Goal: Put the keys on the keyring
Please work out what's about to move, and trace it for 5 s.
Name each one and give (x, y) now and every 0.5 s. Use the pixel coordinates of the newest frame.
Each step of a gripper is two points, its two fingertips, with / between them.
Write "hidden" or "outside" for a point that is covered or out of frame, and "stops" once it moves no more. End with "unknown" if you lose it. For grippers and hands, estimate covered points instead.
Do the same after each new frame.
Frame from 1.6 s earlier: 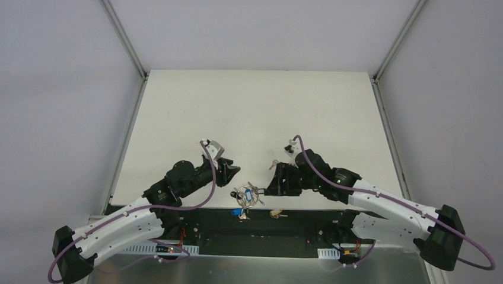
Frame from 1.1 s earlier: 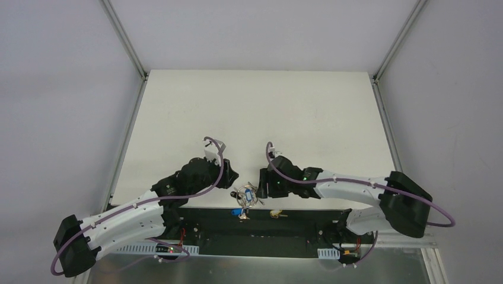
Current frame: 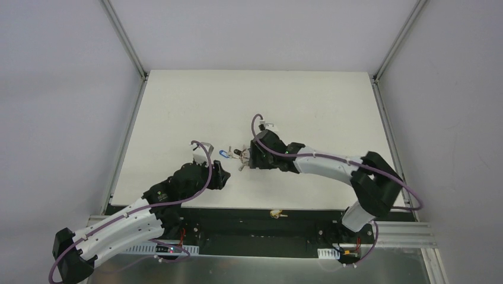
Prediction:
robot's left gripper: (219, 170)/(229, 173) (224, 165)/(234, 169) (229, 165)/(238, 170) (226, 166)/(235, 170) (226, 166)/(235, 171) stops
robot's right gripper: (250, 163)/(261, 163) (270, 196)/(282, 193) (268, 213)/(277, 211) (265, 211)/(271, 211) (266, 216)/(273, 215) (271, 215)/(273, 214) (272, 209)/(272, 209) (274, 201)/(274, 201) (268, 209)/(277, 208) (266, 213)/(275, 213) (272, 213)/(279, 213)

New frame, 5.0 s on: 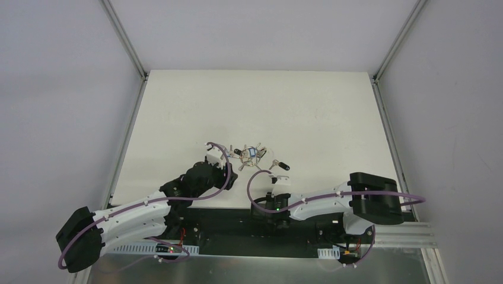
robot's left gripper: (227, 170)/(236, 174) (226, 171)/(236, 176) (227, 172)/(236, 176) (227, 168)/(236, 173) (226, 166)/(235, 171) (224, 165)/(234, 169) (222, 162)/(232, 166) (217, 161)/(227, 166) stops
robot's right gripper: (272, 213)/(278, 213) (271, 212)/(271, 212) (269, 211)/(269, 211) (267, 204)/(267, 204) (281, 178)/(281, 178) (283, 178)/(291, 178) (259, 170)/(269, 168) (246, 166)/(255, 164) (242, 164)/(250, 164) (243, 154)/(252, 153) (243, 158)/(251, 155)

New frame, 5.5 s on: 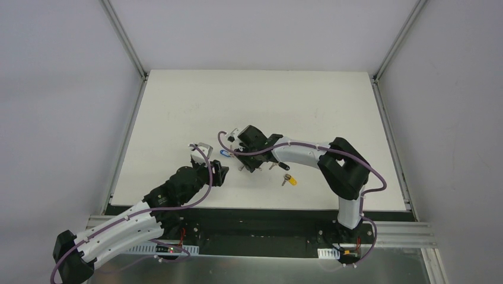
large keyring with tagged keys: (246, 157) (246, 158) (245, 158) (246, 162) (250, 161) (256, 159) (261, 157) (256, 158) (258, 163) (258, 169) (254, 172)
robot's left gripper: (216, 163)/(227, 167) (216, 163)/(227, 167) (216, 163)/(227, 167) (216, 163)/(227, 167) (218, 160)/(229, 166) (234, 155)/(244, 164) (230, 154)/(239, 166) (234, 156)/(244, 167) (244, 148)/(254, 163) (253, 148)/(260, 164) (255, 151)/(258, 158)
robot's right gripper: (248, 168)/(253, 162) (246, 166)/(250, 160) (247, 163)/(249, 161) (247, 160)/(247, 160) (250, 155)/(250, 155) (259, 157)/(259, 157) (273, 145)/(273, 145) (269, 147)/(269, 147) (263, 151)/(263, 151) (259, 155)/(259, 155) (258, 157)/(258, 157)

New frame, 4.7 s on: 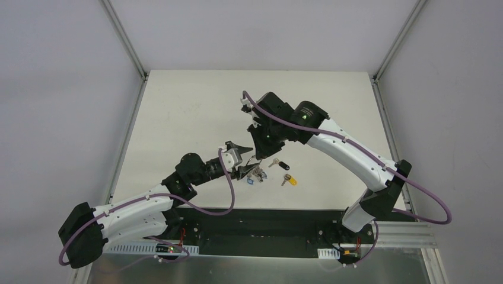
large keyring with tagged keys: (255, 171) (253, 173) (251, 174) (250, 176) (246, 175) (246, 178) (245, 179) (245, 178) (243, 175) (243, 174) (242, 170)
robot's left gripper: (254, 150)/(259, 162) (258, 157)/(258, 157) (257, 161)/(257, 161) (255, 164)/(255, 164) (252, 166)/(252, 166) (249, 165)/(249, 165) (248, 164)/(248, 164) (249, 164)/(249, 164) (249, 164)/(249, 164) (246, 160)/(251, 171) (231, 147)/(247, 164)
robot's right gripper: (258, 157)/(258, 157) (258, 157)/(258, 157) (254, 158)/(256, 157) (263, 148)/(268, 145) (251, 156)/(256, 154) (246, 159)/(251, 157) (246, 162)/(248, 161) (246, 161)/(248, 160) (247, 160)/(247, 160) (246, 163)/(246, 163) (249, 158)/(249, 158)

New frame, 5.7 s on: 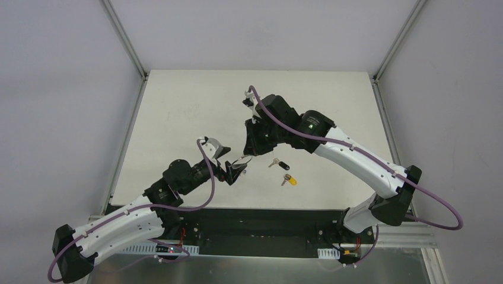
large keyring with tagged keys: (242, 163) (240, 168) (240, 171) (242, 172) (239, 171) (236, 171) (236, 171) (231, 169) stops
robot's left gripper: (231, 149)/(246, 163) (233, 148)/(245, 161) (235, 148)/(244, 158) (241, 155)/(242, 155) (241, 156)/(241, 156) (240, 154)/(240, 154) (237, 155)/(237, 155) (233, 153)/(233, 153) stops
robot's right gripper: (245, 152)/(245, 152) (244, 153)/(244, 153) (244, 154)/(244, 154) (243, 154)/(243, 154) (241, 154)/(242, 154) (241, 154)/(247, 152) (269, 153)/(275, 152) (285, 166)/(291, 167) (282, 170)/(289, 172) (282, 172)/(287, 174) (284, 173)/(286, 174)

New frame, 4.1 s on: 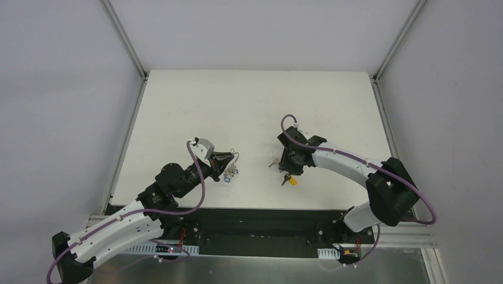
large keyring with tagged keys: (231, 167) (231, 168) (232, 168) (233, 170) (234, 173) stops
key with yellow tag: (289, 180) (288, 178) (286, 175) (279, 172) (268, 169) (256, 165) (248, 166) (242, 169) stops
robot's left gripper: (232, 154)/(232, 154) (232, 154)/(232, 154) (232, 154)/(232, 154) (232, 154)/(232, 154) (233, 155)/(233, 155) (238, 161)/(238, 161) stops
robot's right gripper: (282, 170)/(289, 172) (283, 172)/(287, 174) (285, 173)/(285, 174) (286, 168)/(286, 168) (274, 163)/(274, 163) (258, 158)/(258, 158) (248, 160)/(248, 160) (244, 163)/(244, 163) (241, 161)/(241, 161) stops

